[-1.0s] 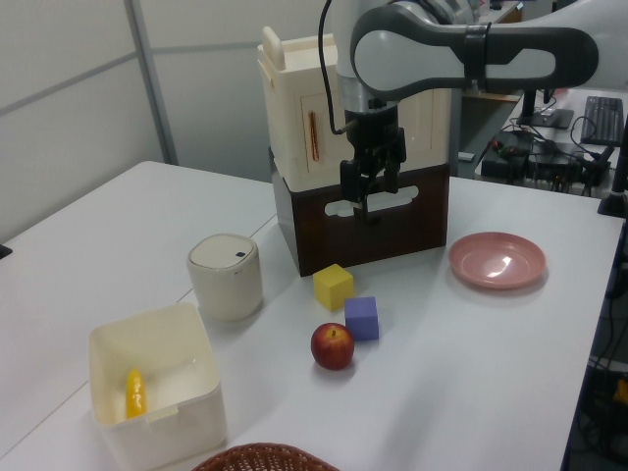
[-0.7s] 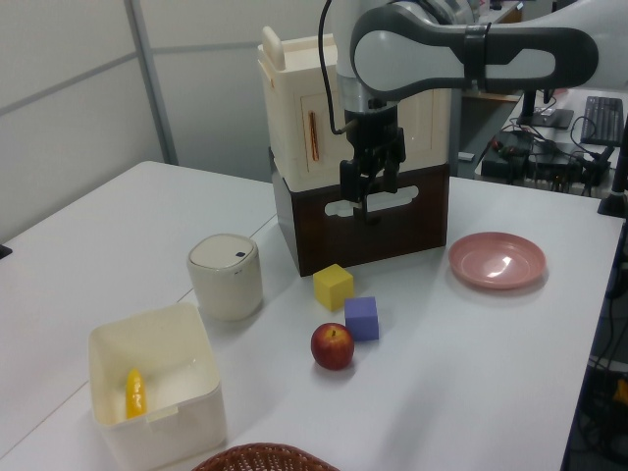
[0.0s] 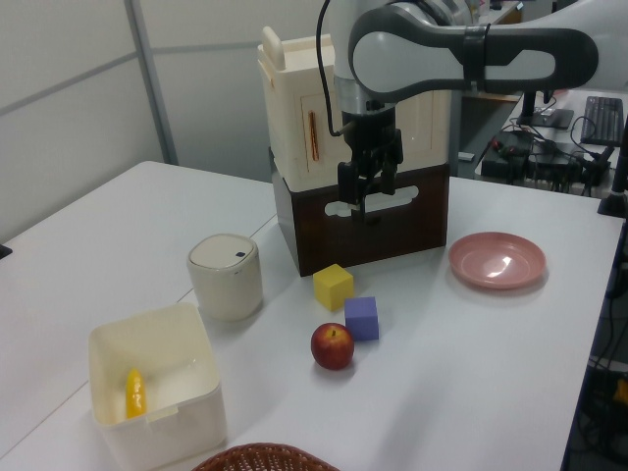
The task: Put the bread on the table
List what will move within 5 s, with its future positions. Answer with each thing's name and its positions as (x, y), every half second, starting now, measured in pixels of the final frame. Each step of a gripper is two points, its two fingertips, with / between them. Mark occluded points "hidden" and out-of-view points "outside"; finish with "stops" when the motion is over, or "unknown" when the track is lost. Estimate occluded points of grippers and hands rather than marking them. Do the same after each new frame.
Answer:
ridged golden bread: hidden hidden hidden hidden hidden hidden hidden (250, 465) (280, 372) (325, 296) (423, 336)
gripper: (386, 197)/(359, 223) (373, 218)/(347, 245) (338, 262)/(318, 296) (316, 348)/(301, 395) (281, 449)/outside outside outside outside (308, 370)/(298, 397) (353, 288)/(343, 313) (364, 268)/(348, 301)

